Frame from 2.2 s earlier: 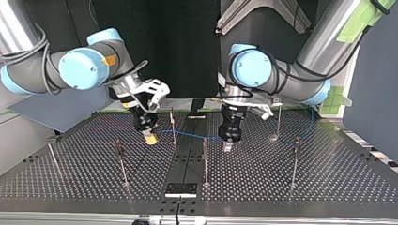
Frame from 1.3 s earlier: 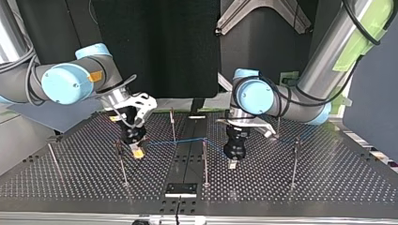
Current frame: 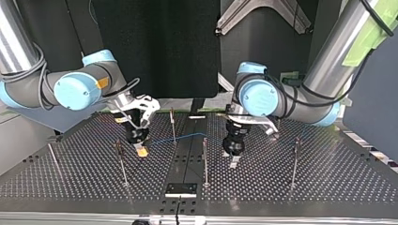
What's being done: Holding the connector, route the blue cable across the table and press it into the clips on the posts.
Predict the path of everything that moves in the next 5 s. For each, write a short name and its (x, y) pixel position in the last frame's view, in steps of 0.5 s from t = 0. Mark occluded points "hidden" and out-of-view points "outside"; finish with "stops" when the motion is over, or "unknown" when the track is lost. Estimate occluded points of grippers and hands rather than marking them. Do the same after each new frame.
blue cable with connector: (236, 152) (237, 146) (243, 141) (249, 138) (252, 137) (252, 137) (250, 138) (246, 142) (241, 148) (239, 154) (236, 159)
robot's left gripper: (229, 160) (226, 148) (222, 126) (228, 129) (220, 128) (227, 134) (226, 141) (224, 148) (223, 158) (224, 164) (242, 180)
robot's right gripper: (147, 147) (151, 148) (158, 147) (170, 141) (178, 137) (180, 136) (174, 139) (167, 141) (158, 145) (152, 147) (147, 155)

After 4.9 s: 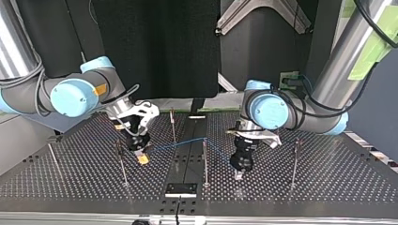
blue cable with connector: (236, 158) (236, 162) (236, 158) (236, 149) (236, 153) stops
robot's left gripper: (238, 178) (248, 177) (251, 170) (253, 158) (237, 133) (224, 130) (205, 135) (177, 137) (167, 131) (176, 136) (184, 133)
robot's right gripper: (148, 154) (141, 158) (141, 158) (143, 157) (146, 156) (146, 156) stops

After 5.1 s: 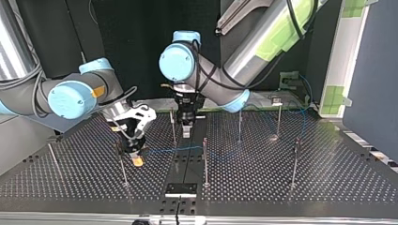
blue cable with connector: (236, 153) (236, 153) (236, 153) (236, 153) (236, 153) (236, 152) (233, 149) (230, 145) (227, 139) (226, 133) (224, 133)
robot's left gripper: (185, 131) (181, 133) (180, 147) (182, 153) (186, 153) (189, 152) (190, 138) (189, 127) (188, 114) (189, 105) (183, 110)
robot's right gripper: (143, 156) (143, 156) (145, 156) (143, 156) (143, 156) (145, 155) (144, 145) (146, 131) (148, 120) (153, 103) (147, 108)

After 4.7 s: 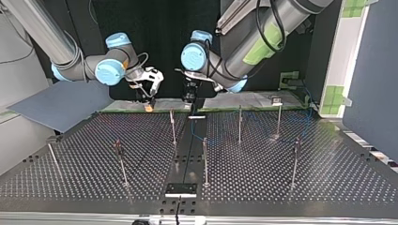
blue cable with connector: (225, 132) (224, 133) (223, 134) (221, 135) (219, 135) (218, 135) (218, 135) (217, 134) stops
robot's left gripper: (186, 108) (183, 114) (186, 119) (190, 125) (198, 135) (201, 134) (196, 125) (185, 111) (172, 104) (154, 94) (157, 99)
robot's right gripper: (151, 105) (145, 109) (140, 111) (137, 115) (128, 124) (128, 126) (128, 125) (127, 125) (126, 125) (123, 125) (122, 125)

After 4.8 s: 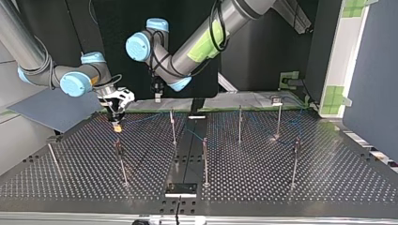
blue cable with connector: (214, 134) (214, 134) (214, 134) (214, 134) (214, 134) (212, 135) (210, 137) (207, 138) (204, 138) stops
robot's left gripper: (157, 98) (150, 104) (151, 111) (153, 119) (154, 118) (153, 118) (151, 121) (152, 121) (138, 118) (137, 119) (133, 126)
robot's right gripper: (122, 125) (122, 125) (122, 125) (122, 125) (122, 125) (120, 127) (114, 133) (110, 137) (107, 138) (101, 140) (98, 143)

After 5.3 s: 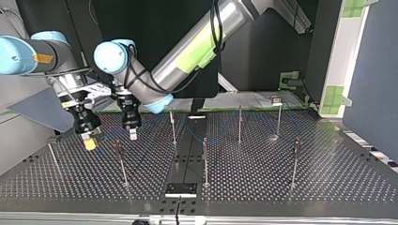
robot's left gripper: (132, 138) (147, 150) (139, 158) (140, 160) (146, 152) (140, 141) (124, 134) (136, 136) (139, 132) (155, 127) (176, 134)

